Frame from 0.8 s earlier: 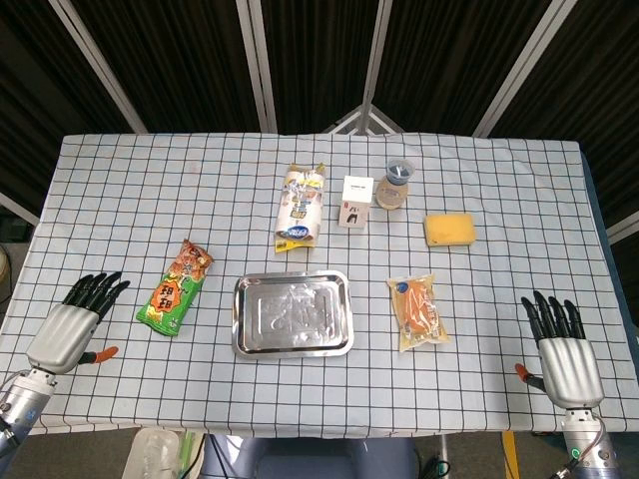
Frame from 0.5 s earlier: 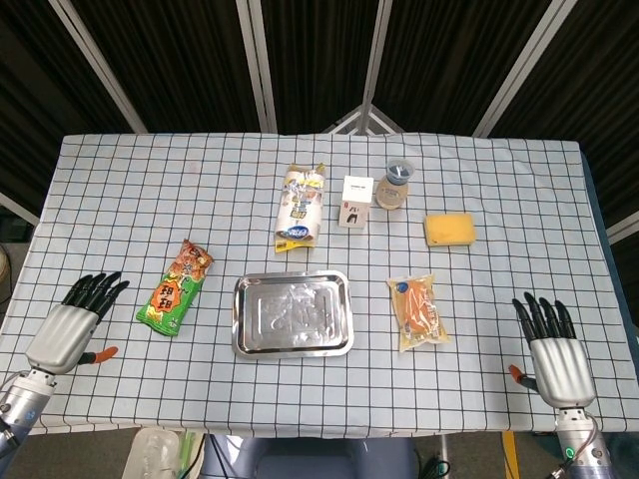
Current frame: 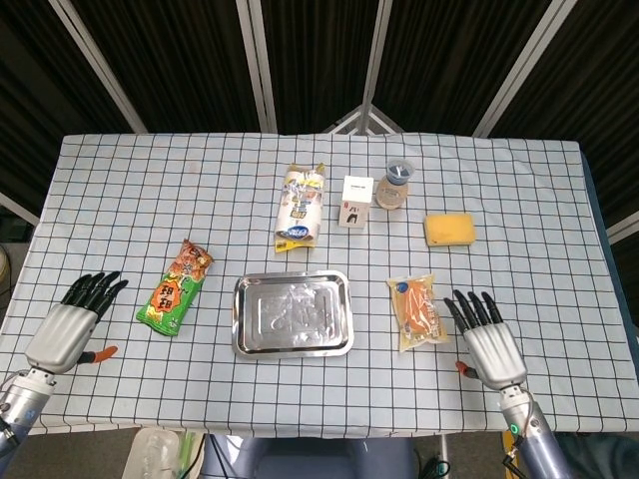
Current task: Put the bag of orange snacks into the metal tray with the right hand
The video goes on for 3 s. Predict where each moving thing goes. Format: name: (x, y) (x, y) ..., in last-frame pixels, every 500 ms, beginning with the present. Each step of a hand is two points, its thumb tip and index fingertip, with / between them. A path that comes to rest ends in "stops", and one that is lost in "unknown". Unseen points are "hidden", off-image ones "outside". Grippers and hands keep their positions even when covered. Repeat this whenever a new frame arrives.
bag of orange snacks: (417, 312) (417, 312) (418, 312) (413, 311) (381, 307) (317, 309) (299, 314)
right robot hand: (458, 363)/(445, 298) (436, 351)/(422, 290) (421, 340)/(407, 289) (413, 333)/(398, 294) (384, 330)/(366, 291) (321, 334)/(300, 297) (304, 340)/(279, 291)

